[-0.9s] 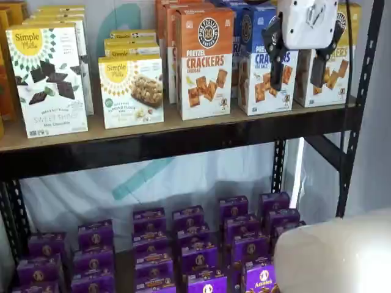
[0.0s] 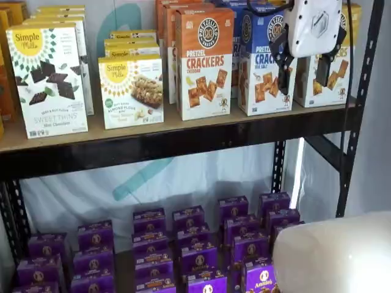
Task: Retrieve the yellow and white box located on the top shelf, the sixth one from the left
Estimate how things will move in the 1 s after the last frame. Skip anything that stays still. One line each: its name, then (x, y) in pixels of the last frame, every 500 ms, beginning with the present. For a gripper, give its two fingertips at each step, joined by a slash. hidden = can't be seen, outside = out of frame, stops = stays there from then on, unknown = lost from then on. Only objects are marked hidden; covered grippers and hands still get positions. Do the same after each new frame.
white gripper with black fingers: (284, 94)/(322, 86) (295, 89)/(331, 81) (307, 74)/(343, 68)

